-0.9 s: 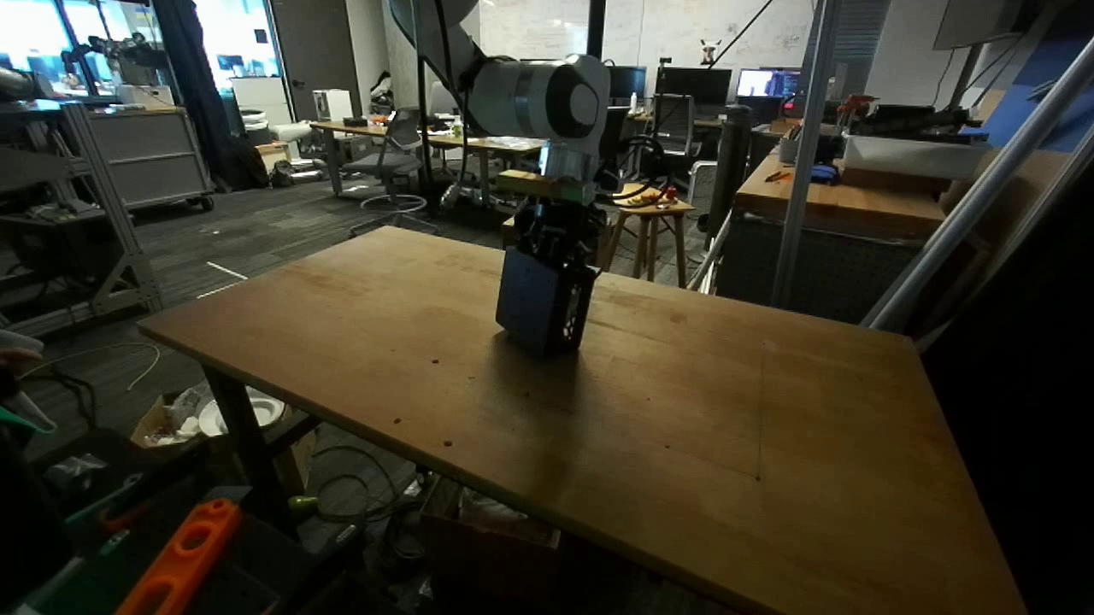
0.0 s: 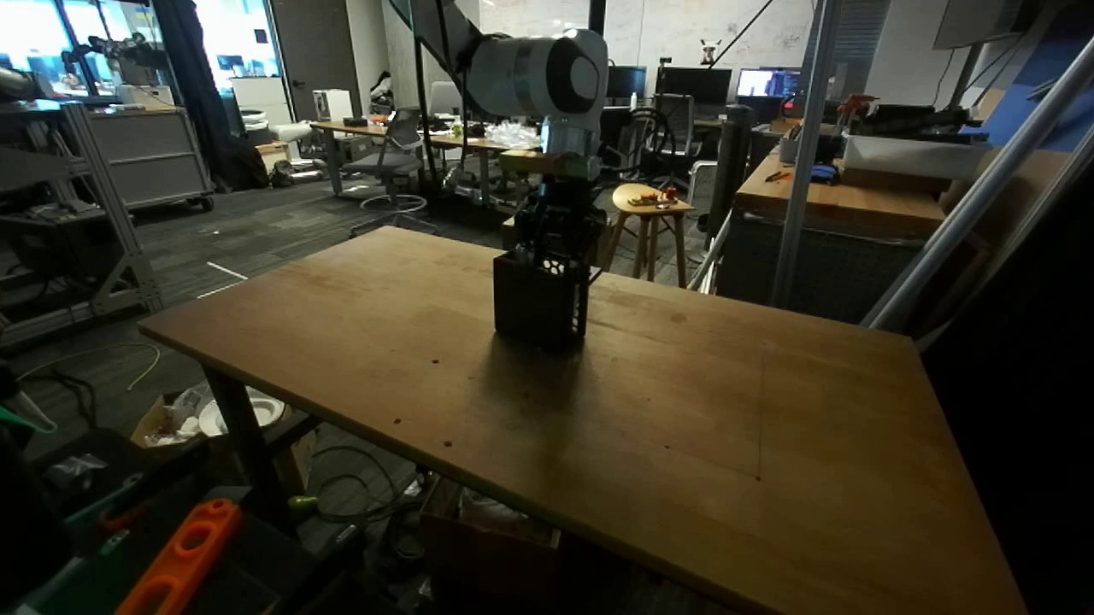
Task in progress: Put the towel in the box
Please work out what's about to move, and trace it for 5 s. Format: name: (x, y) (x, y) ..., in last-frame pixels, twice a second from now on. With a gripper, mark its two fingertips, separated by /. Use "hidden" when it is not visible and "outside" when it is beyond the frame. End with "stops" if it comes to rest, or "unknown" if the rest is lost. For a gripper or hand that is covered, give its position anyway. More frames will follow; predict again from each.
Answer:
gripper: (566, 286)/(539, 281) (570, 236)/(552, 236) (556, 206)/(556, 206) (533, 208)/(532, 208) (523, 228)/(523, 228) (522, 239)/(521, 239) (522, 249)/(522, 249) (526, 249)/(525, 249) (532, 250)/(532, 250) stops

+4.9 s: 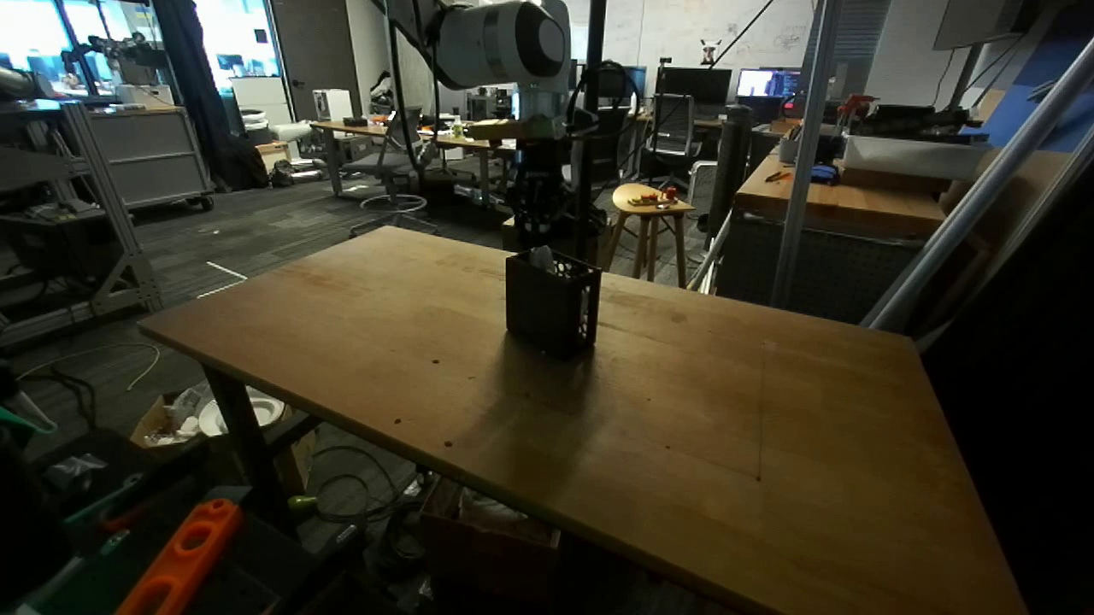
gripper: (540, 249)/(539, 249) (538, 253)/(537, 253) (541, 261)/(541, 261) (543, 277)/(543, 277) (537, 292)/(536, 292) (531, 301)/(531, 301) (533, 315)/(532, 314) (539, 322)/(539, 322) (546, 307)/(546, 307) (547, 243)/(546, 243) (538, 207)/(537, 207)

